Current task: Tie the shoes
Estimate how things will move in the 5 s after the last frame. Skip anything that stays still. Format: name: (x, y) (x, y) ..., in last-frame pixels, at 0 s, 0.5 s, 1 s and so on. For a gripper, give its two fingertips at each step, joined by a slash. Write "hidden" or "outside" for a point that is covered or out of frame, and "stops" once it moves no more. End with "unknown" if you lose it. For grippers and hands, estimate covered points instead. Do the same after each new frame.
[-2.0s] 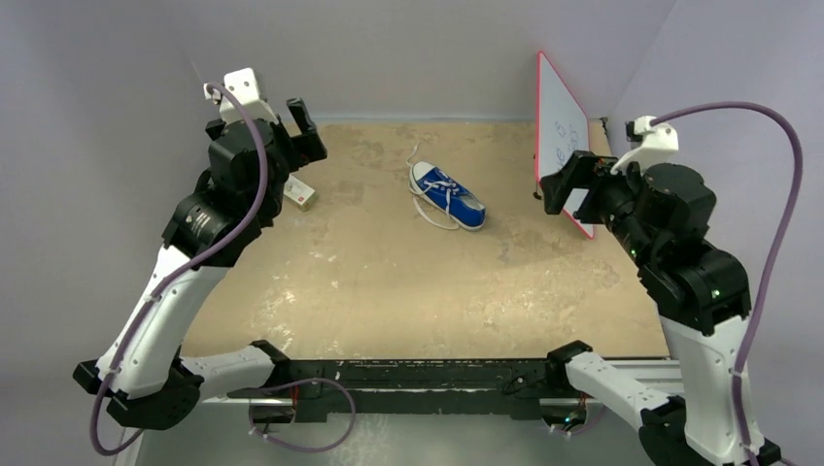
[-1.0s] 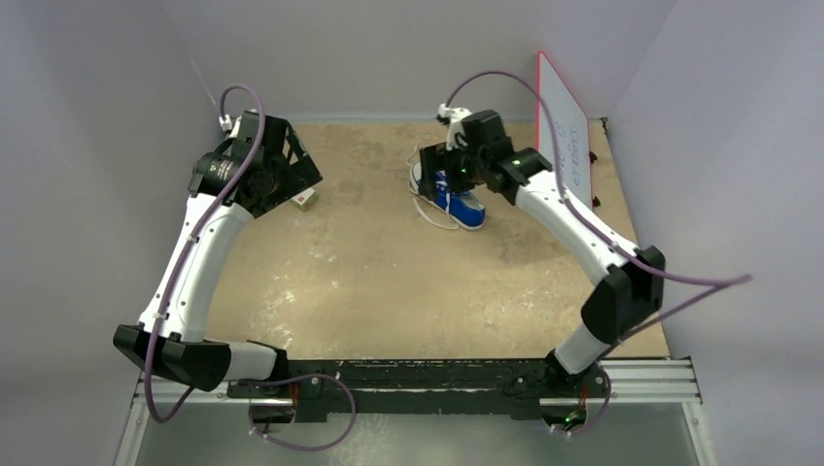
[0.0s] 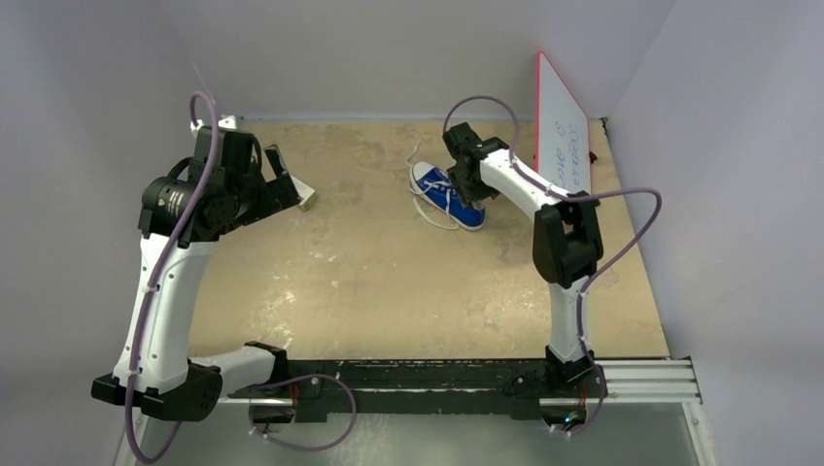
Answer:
blue sneaker with white laces: (448, 196) (448, 196) (448, 198) (332, 218) (411, 255) (413, 260) stops
robot's left gripper: (248, 215)/(294, 197) (253, 211)/(299, 193) (259, 212)/(304, 196) (235, 205)/(284, 187) (225, 208)/(274, 187) (297, 242)/(338, 228) (281, 234)/(323, 218) (230, 227)/(276, 203) (223, 238)/(269, 213) (231, 230)/(277, 206) (290, 216)/(330, 198)
robot's right gripper: (474, 206)/(492, 197) (476, 208)/(477, 207) (470, 205)/(470, 205) (368, 206)/(368, 206) (434, 258)/(434, 258) (422, 282)/(432, 283) (393, 283)/(405, 262) (365, 321)/(361, 301) (365, 328)/(359, 315) (367, 315)/(367, 315) (401, 216)/(401, 216)

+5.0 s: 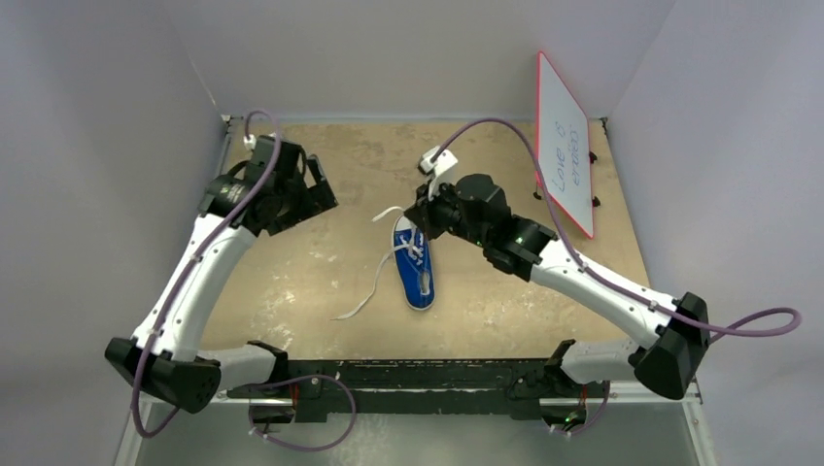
robot's left gripper: (296, 221)/(333, 204) (329, 254)/(364, 244) (366, 254)/(388, 261) (385, 248)/(387, 249) (405, 238)/(406, 239) (407, 243)/(408, 243) (400, 252)/(401, 251) (393, 249)/(394, 249) (360, 258)/(366, 258) (369, 238)/(388, 248) (399, 244)/(405, 251)
robot's right gripper: (406, 211)/(406, 211) (422, 208)/(422, 208) (431, 202)/(431, 202) (433, 199)/(433, 199) (420, 197)/(420, 197) (408, 189)/(408, 189) (399, 202)/(399, 202) (393, 182)/(393, 182) (403, 199)/(403, 199) (408, 205)/(408, 205) (409, 196)/(409, 196)

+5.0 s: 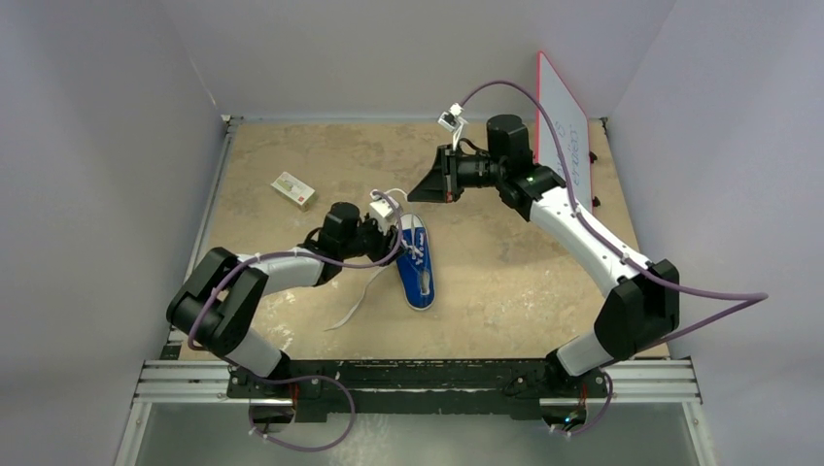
robot's left gripper: (400, 243)/(406, 250) (406, 247)/(410, 251) (411, 245)/(411, 245) (417, 249)/(417, 249) (414, 250)/(414, 250) (413, 245)/(416, 248) (413, 245)/(416, 247) (414, 244)/(417, 247) (415, 246)/(415, 247) (412, 247)/(413, 248) (409, 242)/(409, 242)
robot's right gripper: (409, 196)/(409, 196) (407, 201)/(407, 201) (403, 190)/(403, 190) (409, 190)/(409, 190) (423, 183)/(423, 183) (415, 184)/(415, 184) (411, 181)/(411, 181) (398, 183)/(398, 183) (398, 182)/(398, 182) (415, 215)/(432, 214) (425, 250)/(429, 235)

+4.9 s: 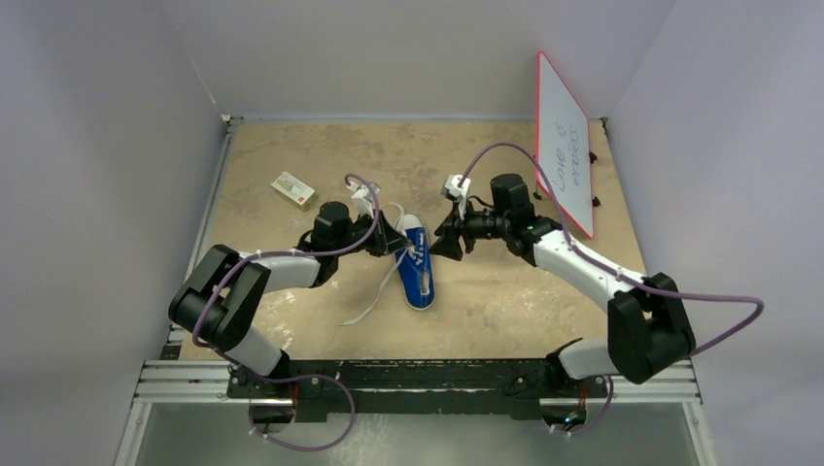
robot's left gripper: (411, 242)/(411, 242) (409, 244)/(409, 244) (410, 244)/(411, 245) (412, 240)/(414, 240) (400, 246)/(409, 246) (382, 237)/(396, 239) (396, 243)/(409, 241) (418, 242)/(426, 243) (431, 245)/(433, 245) (429, 249)/(430, 250) (423, 257)/(424, 258)
robot's right gripper: (428, 248)/(434, 233) (413, 256)/(413, 250) (410, 253)/(410, 251) (415, 250)/(415, 250) (418, 251)/(418, 251) (419, 253)/(419, 253) (418, 254)/(418, 254) (421, 247)/(421, 247) (422, 244)/(422, 244) (423, 244)/(423, 244) (430, 242)/(430, 242)

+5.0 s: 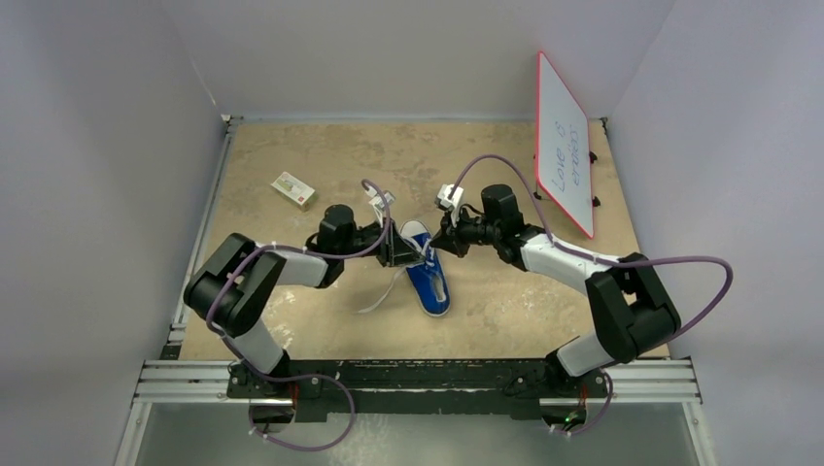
robot's right gripper: (430, 242)/(430, 242) (427, 242)/(427, 241) (447, 248)/(454, 233) (429, 259)/(431, 252) (427, 250)/(427, 248) (427, 255)/(428, 253) (422, 255)/(425, 248) (416, 254)/(421, 245) (411, 239)/(412, 237) (433, 249)/(433, 249) (454, 236)/(454, 236)

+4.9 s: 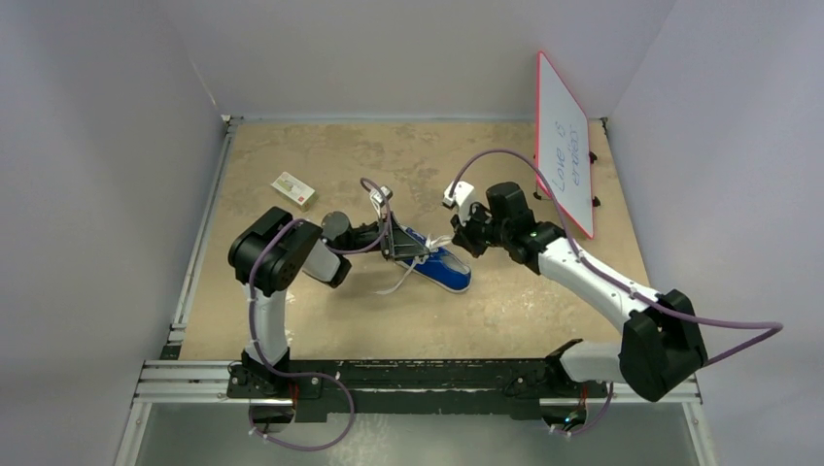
robot's left gripper: (429, 251)/(429, 250) (404, 253)/(413, 253) (398, 260)/(409, 260) (406, 283)/(407, 283) (384, 309)/(384, 309) (358, 329)/(359, 329) (345, 332)/(351, 329) (367, 272)/(387, 270) (399, 267)/(414, 268) (404, 274)/(405, 274) (390, 249)/(391, 249)
robot's right gripper: (453, 240)/(453, 240) (466, 223)/(466, 223) (475, 217)/(475, 217) (470, 213)/(470, 213) (490, 207)/(490, 207) (495, 214)/(495, 214) (481, 217)/(488, 213) (446, 213)/(462, 214) (436, 237)/(448, 240) (446, 241)/(446, 241) (453, 257)/(453, 257)

